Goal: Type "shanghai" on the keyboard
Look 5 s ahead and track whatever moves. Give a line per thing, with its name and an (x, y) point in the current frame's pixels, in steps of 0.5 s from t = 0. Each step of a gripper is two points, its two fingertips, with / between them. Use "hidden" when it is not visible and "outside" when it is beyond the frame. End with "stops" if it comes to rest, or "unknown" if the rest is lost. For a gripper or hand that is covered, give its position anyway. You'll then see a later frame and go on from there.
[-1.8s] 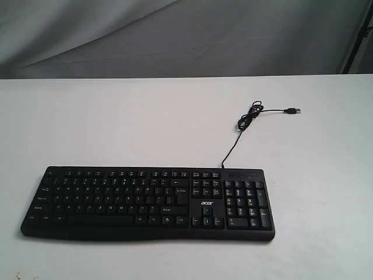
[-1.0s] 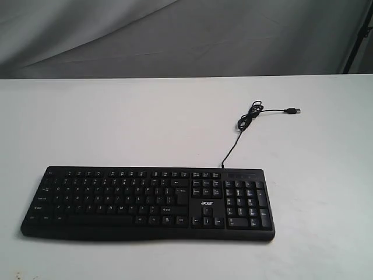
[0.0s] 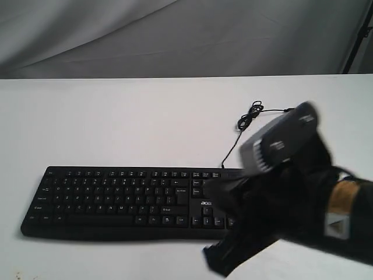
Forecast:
robot's right gripper: (206, 188)/(206, 188) (69, 198)/(69, 198) (47, 206)/(47, 206) (62, 184)/(62, 184) (59, 193)/(59, 193) (62, 196)/(62, 196) (62, 197)/(62, 197) (81, 186)/(81, 186) (102, 192)/(102, 192) (105, 198)/(105, 198) (105, 197)/(105, 197)

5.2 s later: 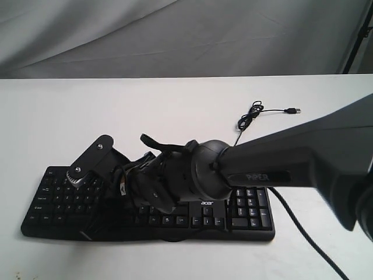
robot's right gripper: (105, 197)/(105, 197) (105, 196)/(105, 196) (49, 192)/(49, 192) (50, 198)/(50, 198) (48, 182)/(48, 182) (107, 204)/(107, 204) (107, 206)/(107, 206) (106, 206)/(106, 206) (91, 193)/(91, 193) (95, 200)/(95, 200) (94, 199)/(94, 199)

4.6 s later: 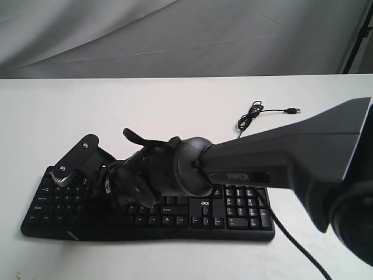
robot's right gripper: (94, 199)/(94, 199) (93, 196)/(93, 196) (102, 196)/(102, 196) (104, 195)/(104, 195) (103, 191)/(103, 191) (51, 189)/(51, 189) (54, 196)/(54, 196) (54, 194)/(54, 194) (121, 185)/(121, 185) (124, 180)/(124, 180) (125, 183)/(125, 183)

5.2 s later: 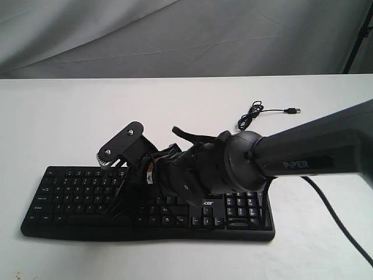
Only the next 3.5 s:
robot's right gripper: (125, 182)/(125, 182) (124, 185)/(124, 185) (125, 169)/(125, 169) (256, 189)/(256, 189) outside outside outside outside

